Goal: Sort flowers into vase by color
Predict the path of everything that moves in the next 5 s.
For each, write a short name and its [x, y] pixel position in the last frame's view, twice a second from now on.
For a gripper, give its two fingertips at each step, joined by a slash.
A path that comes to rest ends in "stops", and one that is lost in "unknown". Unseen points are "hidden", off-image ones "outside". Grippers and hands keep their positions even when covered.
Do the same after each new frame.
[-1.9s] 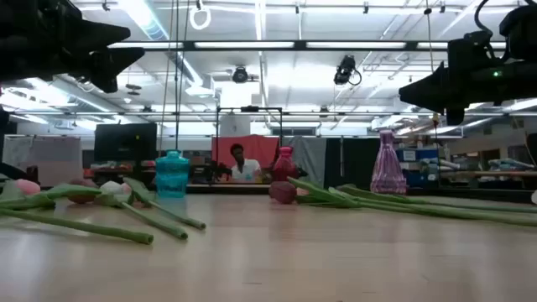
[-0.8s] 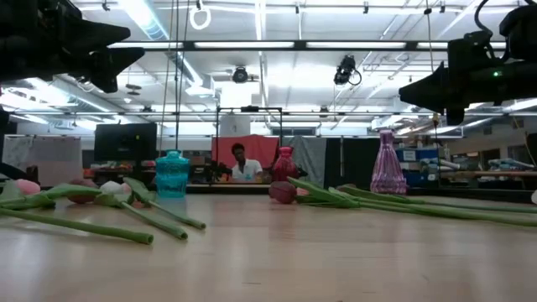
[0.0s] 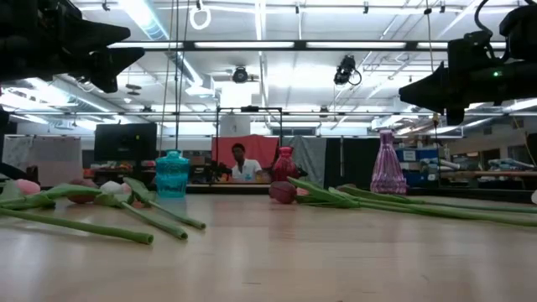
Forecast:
dark red tulip: [403, 199] [403, 199] [403, 199] [403, 199] [403, 199] [403, 199] [403, 199] [402, 198] [393, 185] [355, 125] [341, 69]
robot's left gripper: [143, 52]/[129, 34] [143, 52]/[129, 34] [140, 33]/[126, 12] [142, 34]/[132, 15] [138, 15]/outside [147, 35]/[139, 10] [173, 90]/[172, 72] [176, 96]/[176, 80] stops
robot's right gripper: [398, 93]/[400, 99] [398, 93]/[400, 99] [399, 76]/[401, 83] [396, 61]/[394, 72] [359, 94]/[361, 100] [376, 121]/[378, 125] [401, 173]/[402, 170] [420, 212]/[421, 208] [418, 207]/[418, 206] [365, 139]/[365, 140] [344, 65]/[344, 65]

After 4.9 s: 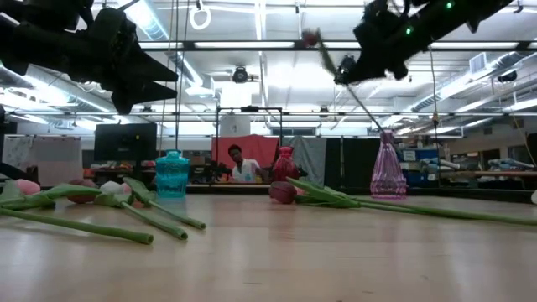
dark red tulip: [337, 75] [356, 45] [365, 70] [377, 97] [383, 101] stops
pink tulip: [382, 203] [382, 203] [382, 203] [382, 203] [382, 203] [382, 203] [381, 203] [369, 191] [336, 125] [287, 72] [266, 50]
dark red tulip: [357, 200] [357, 200] [357, 200] [357, 200] [357, 200] [357, 200] [356, 200] [350, 200] [344, 199] stops
purple ribbed glass vase: [388, 168] [388, 168] [388, 168] [394, 169] stops
robot's left gripper: [177, 94]/[177, 78] [177, 93]/[178, 77] [177, 94]/[178, 78] [177, 95]/[177, 79] [177, 95]/[177, 79] [177, 95]/[177, 79] [178, 90]/[179, 75] [178, 90]/[180, 78] [189, 85]/[187, 66] [252, 90]/[248, 70] [281, 82]/[281, 63]
robot's right gripper: [342, 79]/[342, 79] [355, 47]/[355, 47] [360, 72]/[360, 72] [378, 103]/[379, 104] [383, 99]/[390, 103] [400, 107]/[403, 114] [374, 181]/[381, 182] [353, 206]/[356, 206] [335, 129]/[335, 129] [268, 50]/[268, 51] [263, 43]/[263, 44]

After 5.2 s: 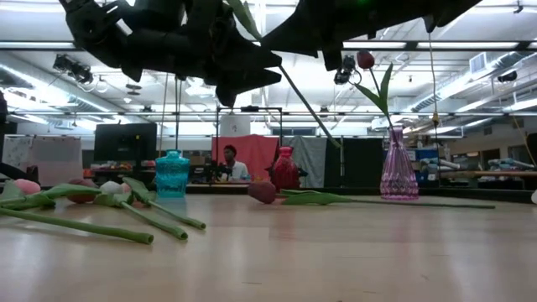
pink tulip: [267, 49] [267, 49] [264, 64] [263, 67] [265, 59] [268, 91] [270, 114] stops
dark red tulip: [344, 199] [344, 199] [344, 199] [344, 199] [344, 199] [344, 199] [344, 199] [344, 199] [346, 199] [352, 175] [342, 87]
robot's left gripper: [282, 76]/[281, 61] [283, 61]/[283, 57] [276, 88]/[276, 87] [276, 82]/[277, 81] [271, 70]/[271, 70] [279, 112]/[279, 111] [273, 125]/[276, 123] [245, 130]/[247, 129] [235, 105]/[236, 100] [234, 96]/[236, 91] [237, 88]/[239, 82]
robot's right gripper: [263, 44]/[263, 44] [264, 47]/[264, 48] [288, 45]/[293, 52] [334, 60]/[340, 66] [340, 82]/[346, 87] [341, 83]/[345, 89] [337, 137]/[341, 139] [350, 185]/[352, 183] [356, 213]/[357, 211] [353, 188]/[353, 188] [342, 84]/[343, 84]

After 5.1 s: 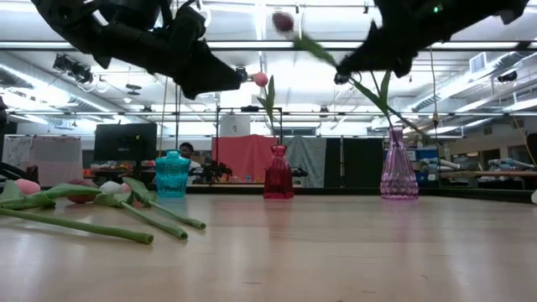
dark red tulip: [340, 68] [326, 40] [320, 37] [317, 39] [317, 47] [318, 56] [324, 58] [348, 48] [391, 34] [398, 21] [399, 39]
robot's left gripper: [243, 85]/[244, 77] [296, 80]/[298, 70] [322, 64]/[325, 53] [326, 65]/[326, 64] [320, 80]/[320, 80] [318, 92]/[318, 92] [311, 101]/[312, 98] [284, 62]/[284, 58] [240, 60]/[241, 56] [239, 54]/[240, 50] [238, 56]/[240, 52]
robot's right gripper: [337, 68]/[337, 68] [318, 25]/[318, 25] [311, 23]/[311, 23] [310, 27]/[311, 28] [313, 43]/[316, 49] [308, 54]/[310, 57] [312, 55]/[313, 56] [337, 46]/[337, 47] [388, 25]/[389, 25] [392, 10]/[393, 10] [396, 37]/[397, 37]

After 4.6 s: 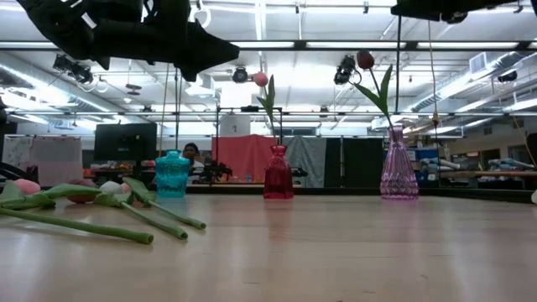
dark red tulip: [399, 18] [399, 44] [399, 70] [396, 91] stops
white tulip: [535, 197] [535, 197] [535, 197] [535, 197] [535, 197] [535, 197] [535, 197] [535, 197] [534, 197] [522, 189] [463, 157]
robot's left gripper: [239, 54]/[240, 50] [238, 56]/[239, 52] [238, 53]/[240, 49] [238, 61]/[239, 57] [238, 60]/[239, 57] [238, 65]/[239, 62] [236, 77]/[237, 75] [236, 78]/[236, 75] [235, 80]/[236, 78] [235, 80]/[236, 78] [231, 57]/[227, 53]
robot's right gripper: [391, 11]/[392, 11] [396, 42]/[397, 42] [392, 84]/[394, 84] [394, 104]/[402, 106] [502, 142]/[515, 147] outside outside outside outside outside [495, 152]/[496, 152]

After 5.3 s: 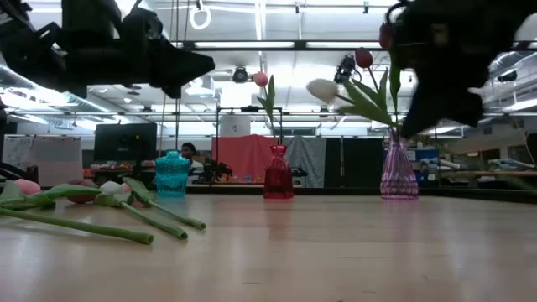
white tulip: [396, 125] [332, 105] [268, 86] [259, 49] [230, 55] [225, 56] [212, 48] [185, 48] [176, 51] [168, 70] [159, 92]
robot's left gripper: [215, 65]/[214, 61] [202, 43]/[201, 39] [197, 75]/[196, 70] [214, 92]/[214, 87] [235, 94]/[236, 90] [237, 89]/[237, 88] [223, 81]/[223, 80] [188, 78]/[188, 78] [178, 80]/[178, 80] [175, 101]/[175, 101] [168, 112]/[171, 111]
robot's right gripper: [402, 135]/[402, 135] [305, 115]/[305, 116] [270, 101]/[270, 102] [253, 57]/[253, 57] [227, 65]/[227, 65] [225, 69]/[226, 70] [247, 73]/[251, 77] [273, 95]/[276, 99] stops

